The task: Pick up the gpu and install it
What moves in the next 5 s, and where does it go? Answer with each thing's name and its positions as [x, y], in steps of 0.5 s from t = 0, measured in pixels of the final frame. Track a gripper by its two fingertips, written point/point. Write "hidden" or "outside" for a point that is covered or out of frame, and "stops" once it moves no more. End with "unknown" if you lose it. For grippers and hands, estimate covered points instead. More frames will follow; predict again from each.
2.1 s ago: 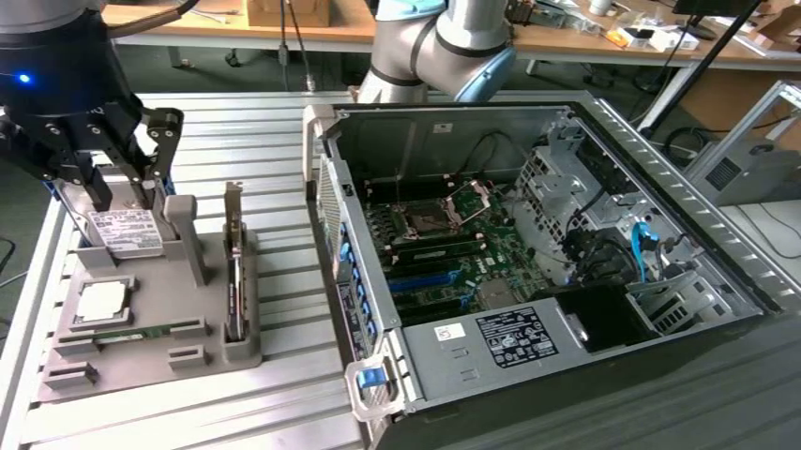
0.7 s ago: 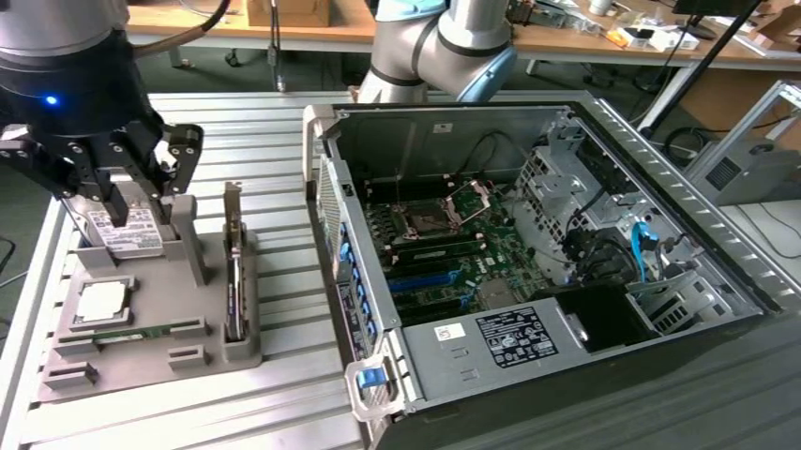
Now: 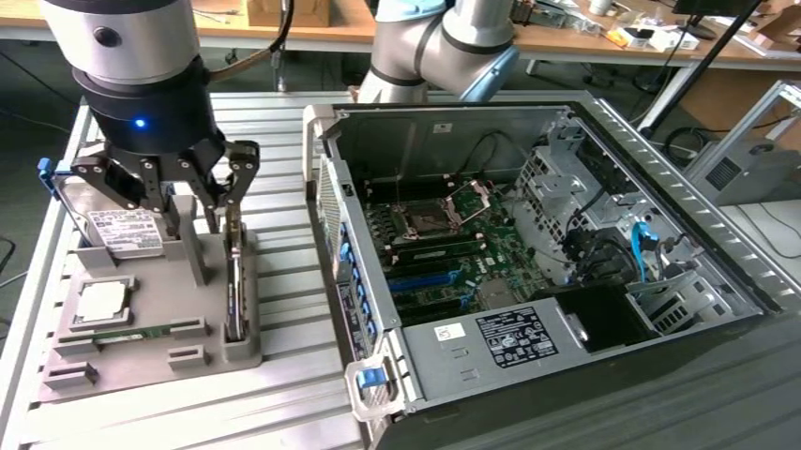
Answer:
black two-finger gripper: [173, 234]/[214, 230] [189, 239]/[228, 235] [201, 245]/[239, 242] [210, 252]/[248, 249] [213, 258]/[250, 255] [215, 264]/[252, 260] [217, 269]/[253, 265] [218, 272]/[253, 268] [219, 275]/[254, 271] stops

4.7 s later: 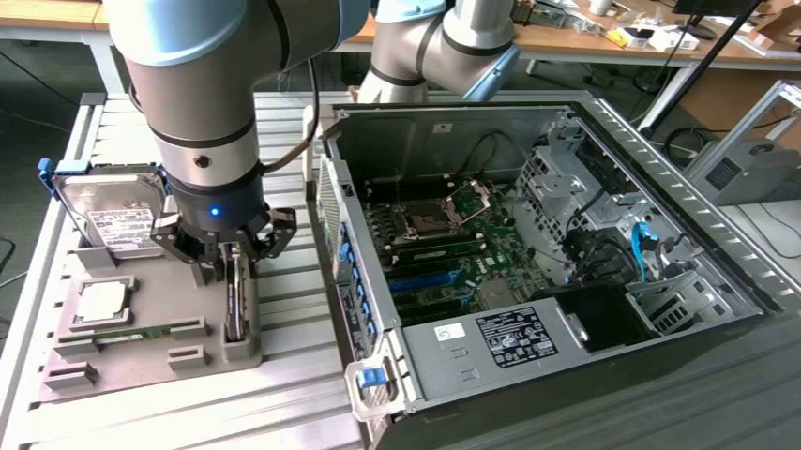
graphics card: [237, 280] [236, 280] [235, 280] [235, 279] [234, 277] [234, 276] [233, 274] [232, 270] [230, 265] [228, 261] [227, 255]
black two-finger gripper: [220, 279]/[254, 275] [223, 279]/[250, 276] [226, 280]/[245, 277] [226, 277]/[244, 275] [225, 274]/[243, 272] [224, 271]/[242, 269] [223, 268]/[242, 266] [221, 263]/[240, 260] [219, 256]/[239, 254] [216, 250]/[237, 247] [214, 243]/[235, 240]

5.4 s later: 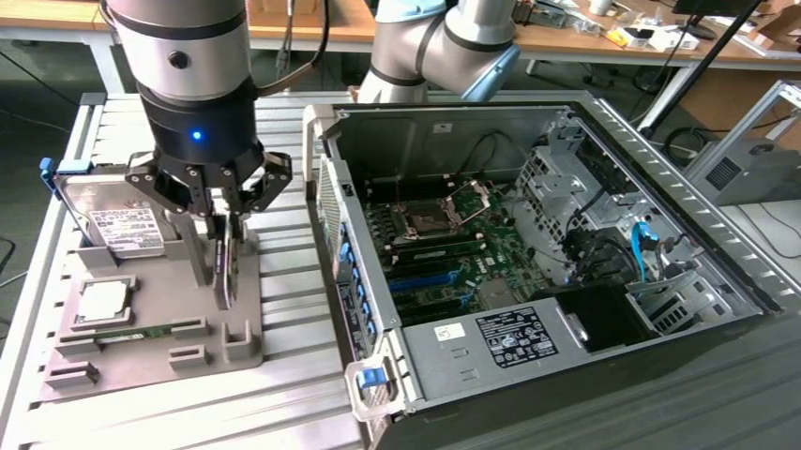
graphics card: [225, 250] [223, 245] [222, 238] [220, 231] [219, 227] [218, 222] [217, 217] [217, 210] [216, 206] [215, 200] [213, 195]
black two-finger gripper: [213, 236]/[234, 234] [211, 229]/[233, 227] [209, 222]/[232, 219] [206, 214]/[232, 211] [205, 209]/[231, 206] [204, 204]/[230, 201] [203, 198]/[230, 195] [200, 190]/[229, 188] [199, 186]/[228, 183] [197, 179]/[227, 177] [195, 173]/[226, 171]

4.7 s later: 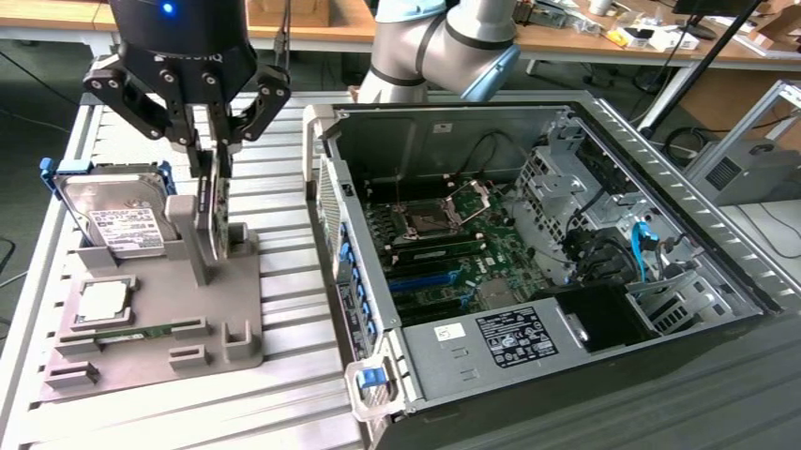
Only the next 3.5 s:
graphics card: [214, 198] [212, 193] [211, 188] [209, 181] [207, 173] [206, 165] [204, 157] [203, 153]
black two-finger gripper: [196, 176]/[227, 174] [195, 171]/[226, 168] [193, 165]/[224, 162] [192, 157]/[223, 155] [189, 149]/[221, 147] [187, 141]/[219, 138] [184, 132]/[218, 130] [183, 127]/[217, 125]

